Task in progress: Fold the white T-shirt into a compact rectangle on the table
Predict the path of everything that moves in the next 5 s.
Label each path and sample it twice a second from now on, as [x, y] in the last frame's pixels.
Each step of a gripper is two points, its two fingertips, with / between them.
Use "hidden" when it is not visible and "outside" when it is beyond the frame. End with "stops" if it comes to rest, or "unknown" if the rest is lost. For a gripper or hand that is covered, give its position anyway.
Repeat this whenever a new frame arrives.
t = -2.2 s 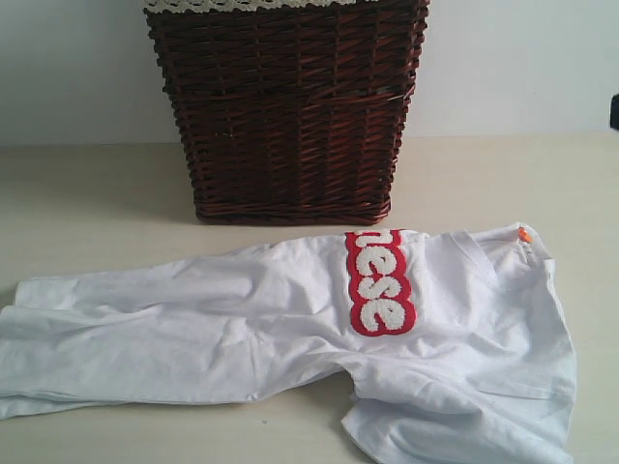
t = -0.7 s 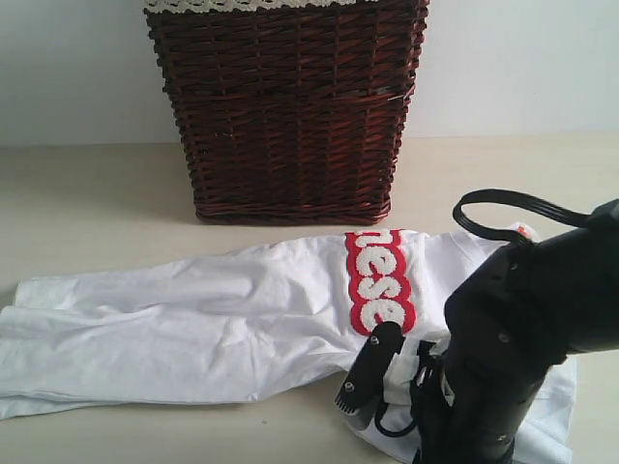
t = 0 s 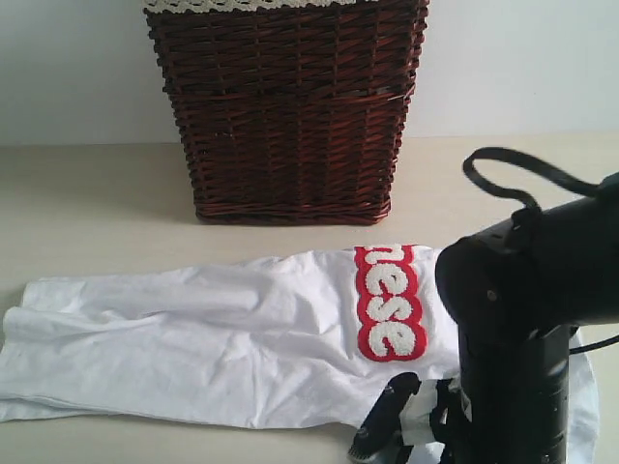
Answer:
white T-shirt with red lettering: [331, 354] [331, 352] [328, 349] [327, 348] [327, 348] [327, 348] [335, 365] [340, 373] stops
robot's right gripper: outside [486, 366]/[487, 361] [456, 297]/[475, 251] [440, 421]/[458, 361] outside outside outside outside [480, 393]/[479, 368] outside/[432, 458] outside

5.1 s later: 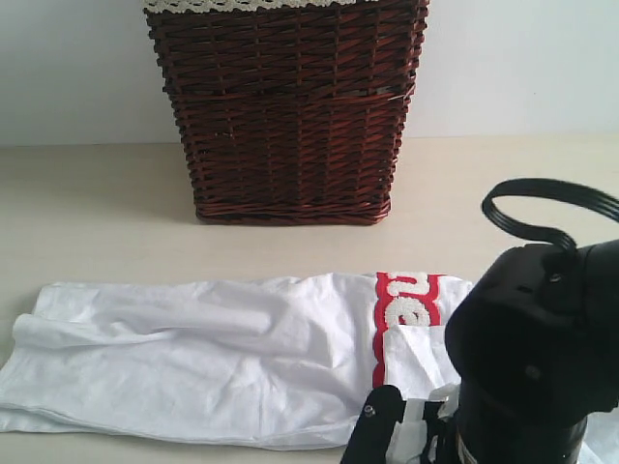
white T-shirt with red lettering: [340, 373] [336, 367] [331, 361] stops
robot's right gripper: outside outside outside [465, 323]/[464, 301] [486, 454]/[493, 410] outside/[556, 409] [561, 395]/[561, 389] [546, 367]/[547, 334] [526, 349]/[538, 308] [430, 339]/[441, 329] [483, 334]/[483, 334]

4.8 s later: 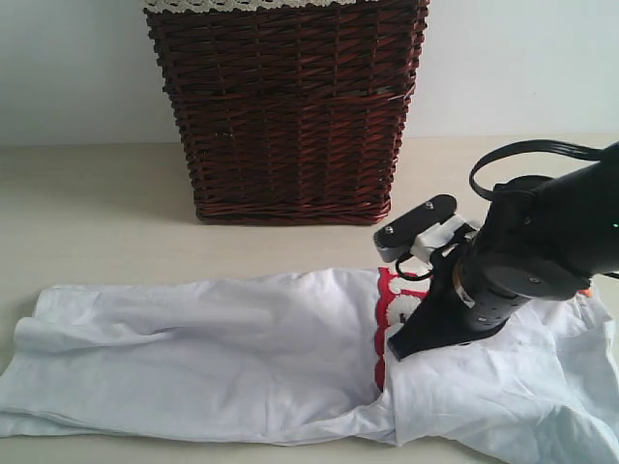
white T-shirt with red lettering: [329, 360] [333, 359] [337, 358] [337, 358] [337, 358] [337, 358] [337, 358] [331, 358] [317, 359] [362, 371] [437, 362]
robot's right gripper: [443, 327]/[443, 327] [499, 323]/[507, 320] [581, 294]/outside [569, 342]/outside [580, 303]/outside [574, 315]/outside [539, 330]/[610, 341] [555, 356]/outside [519, 344]/[549, 349] outside outside

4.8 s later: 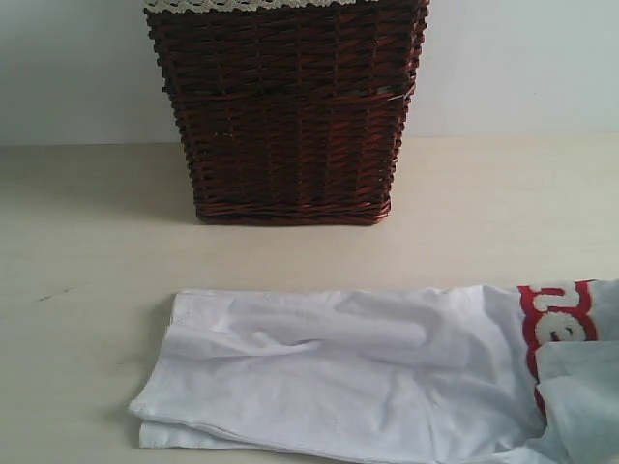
white T-shirt with red lettering: [455, 377] [411, 338] [305, 366] [256, 378] stops
robot's right gripper: outside [514, 198]/[523, 200] [220, 279]/[229, 279] [83, 351]/[165, 343] [162, 336]/[163, 336] [111, 366]/[112, 366] [93, 379]/[94, 379] [39, 123]/[40, 123] [84, 30]/[85, 29] [198, 46]/[199, 45] outside

